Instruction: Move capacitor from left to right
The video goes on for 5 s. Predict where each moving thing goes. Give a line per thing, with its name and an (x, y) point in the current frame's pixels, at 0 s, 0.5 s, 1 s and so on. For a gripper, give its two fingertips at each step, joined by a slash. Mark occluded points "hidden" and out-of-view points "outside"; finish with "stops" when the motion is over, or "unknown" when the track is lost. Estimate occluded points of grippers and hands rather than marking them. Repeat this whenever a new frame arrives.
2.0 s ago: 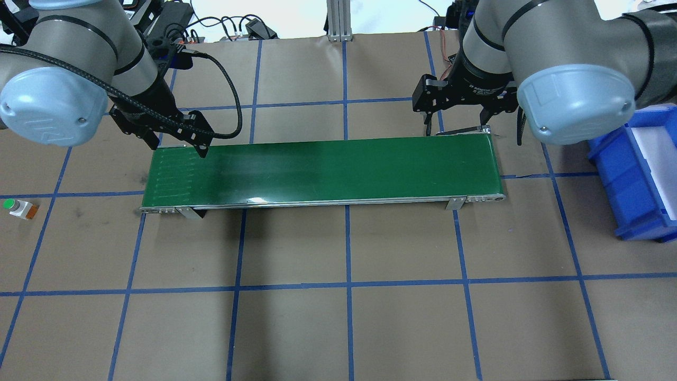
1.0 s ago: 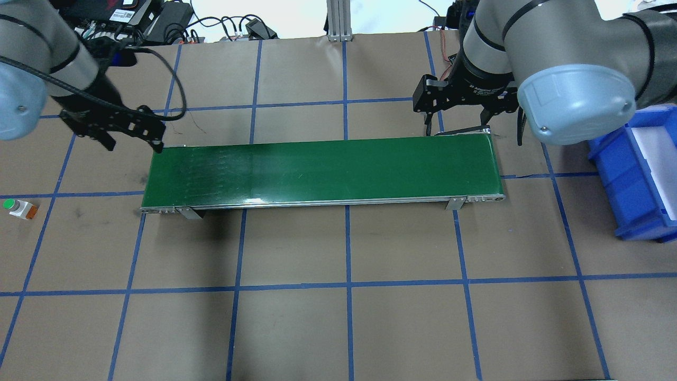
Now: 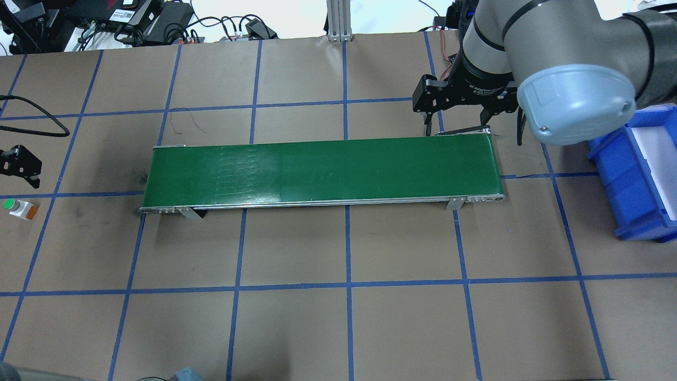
dark cylindrical capacitor: hidden hidden hidden hidden hidden hidden hidden hidden hidden (44, 168) (88, 159)
robot's left gripper: outside/(32, 181) outside outside outside outside outside outside outside outside (2, 191)/(20, 190) (84, 155)/(100, 157)

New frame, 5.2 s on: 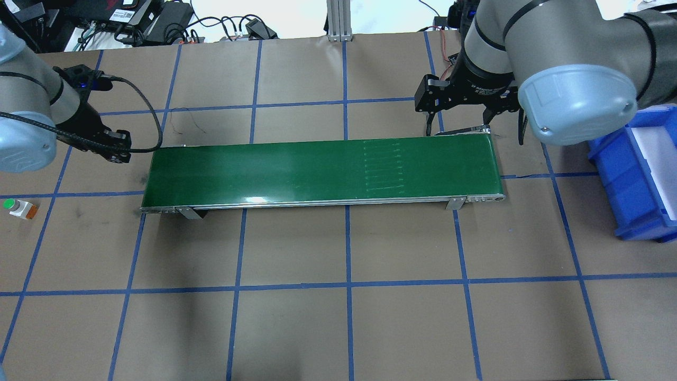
dark cylindrical capacitor: (117, 153) (151, 162) (184, 172) (195, 176) (199, 180) (203, 183) (217, 183) (233, 180) (245, 180) (259, 179) (275, 178)
robot's left gripper: (110, 156)/(125, 158) (170, 166)/(185, 168) (185, 178)/(199, 179) (188, 186)/(202, 187) (192, 190)/(206, 190) (183, 184)/(211, 185) (168, 168)/(208, 170) (160, 147)/(202, 149) (158, 144)/(201, 148) stops
robot's right gripper: (431, 118)/(483, 119) (431, 118)/(483, 120) (431, 118)/(483, 119) (431, 118)/(483, 119) (431, 118)/(483, 119) (431, 118)/(483, 119) (431, 118)/(483, 119) (430, 119)/(482, 120) (427, 123)/(478, 125) (420, 133)/(469, 135) (416, 138)/(464, 141)

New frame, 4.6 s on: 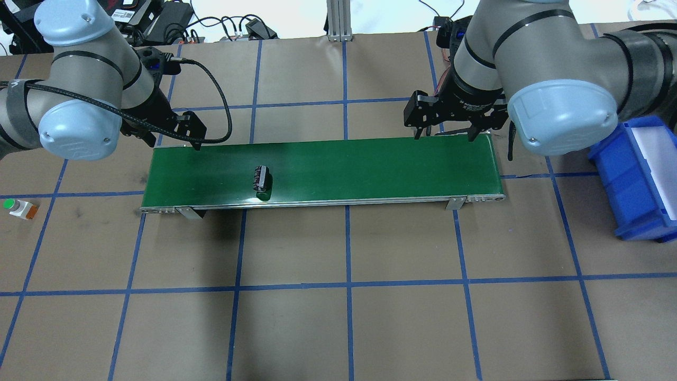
dark cylindrical capacitor: (261, 179) (277, 178) (293, 177) (309, 177) (323, 176) (338, 176) (353, 175) (369, 174) (385, 173) (400, 173) (410, 174)
robot's right gripper: (419, 134)/(468, 136) (415, 139)/(463, 142) (412, 143)/(458, 146) (406, 139)/(449, 142) (398, 140)/(439, 144) (390, 149)/(430, 151) (387, 155)/(425, 158) (386, 154)/(425, 156) (386, 160)/(425, 163) (389, 169)/(425, 172) (399, 180)/(415, 182)

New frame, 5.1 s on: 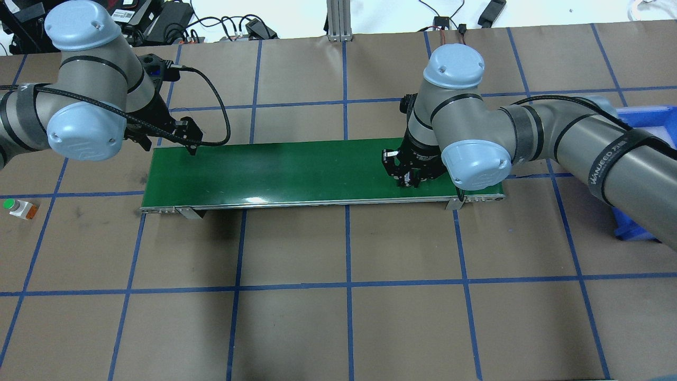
dark cylindrical capacitor: (410, 174) (422, 157) (486, 122) hidden hidden hidden (661, 167) (660, 169) (653, 170) stops
robot's right gripper: (400, 182)/(415, 183) (412, 167)/(427, 168) (471, 135)/(488, 134) (596, 125)/(616, 122) outside outside (660, 171)/(675, 170) (649, 181)/(663, 181) (648, 173)/(668, 171) (660, 158)/outside outside

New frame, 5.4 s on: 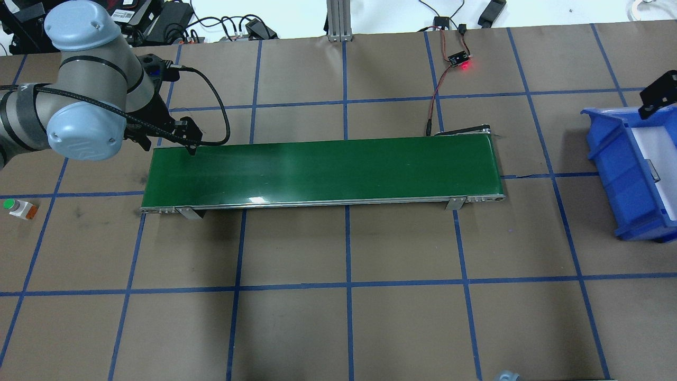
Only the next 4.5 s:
robot's left gripper: (150, 148)/(193, 153) (150, 148)/(193, 153) (149, 147)/(192, 153) (150, 148)/(192, 153) (148, 148)/(191, 153) (147, 148)/(190, 152) (130, 151)/(173, 153) (128, 153)/(171, 154) (130, 142)/(175, 146) (140, 136)/(188, 143)
robot's right gripper: (653, 115)/outside (568, 100)/(622, 97) (505, 103)/(559, 103) (467, 111)/(521, 112) (463, 112)/(517, 114) (463, 112)/(518, 114) (466, 112)/(521, 113) (469, 111)/(524, 111) stops

